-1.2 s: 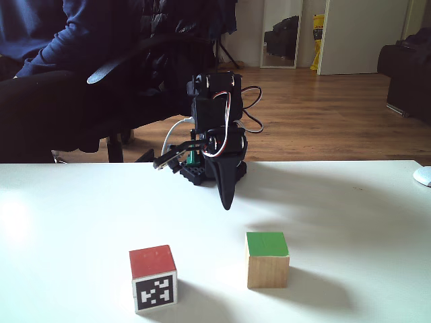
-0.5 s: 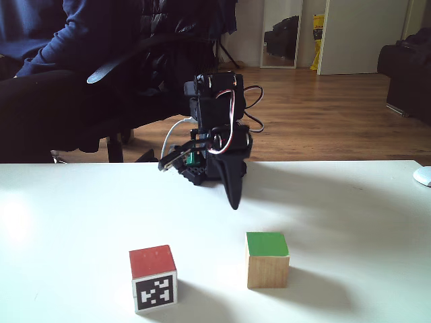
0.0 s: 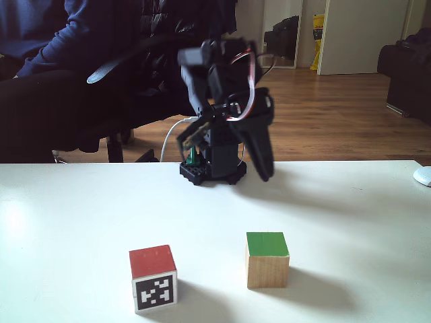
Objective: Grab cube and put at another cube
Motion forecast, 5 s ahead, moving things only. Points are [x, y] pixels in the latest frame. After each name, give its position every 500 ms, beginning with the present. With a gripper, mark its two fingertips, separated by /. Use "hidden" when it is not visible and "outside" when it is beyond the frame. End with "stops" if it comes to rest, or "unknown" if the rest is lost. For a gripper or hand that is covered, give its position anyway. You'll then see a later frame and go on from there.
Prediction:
wooden cube with green top: [267, 260] [267, 260] [267, 260] [247, 248] [214, 226] [181, 205] [168, 210] [160, 222] [152, 234] [151, 238] [151, 240]
black robot gripper: [270, 176]/[265, 180] [270, 213]/[264, 204] [269, 250]/[263, 227] [247, 253]/[245, 227] [209, 233]/[216, 210] [172, 213]/[188, 193] [157, 220]/[176, 199] [147, 233]/[170, 210] [137, 246]/[163, 222] [156, 215]/[175, 201] [182, 173]/[191, 172]

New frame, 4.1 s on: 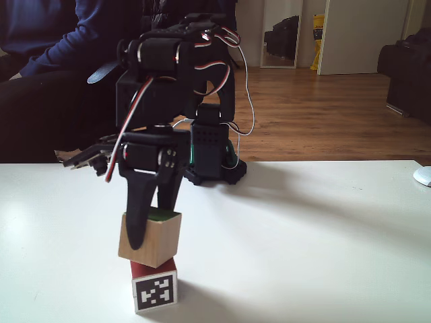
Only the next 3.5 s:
black robot gripper: [135, 248]/[162, 224] [161, 207]/[178, 195] [187, 165]/[195, 166] [217, 137]/[216, 149] [262, 163]/[255, 180] [238, 209]/[237, 205] [228, 209]/[228, 206] [227, 209]/[227, 206]

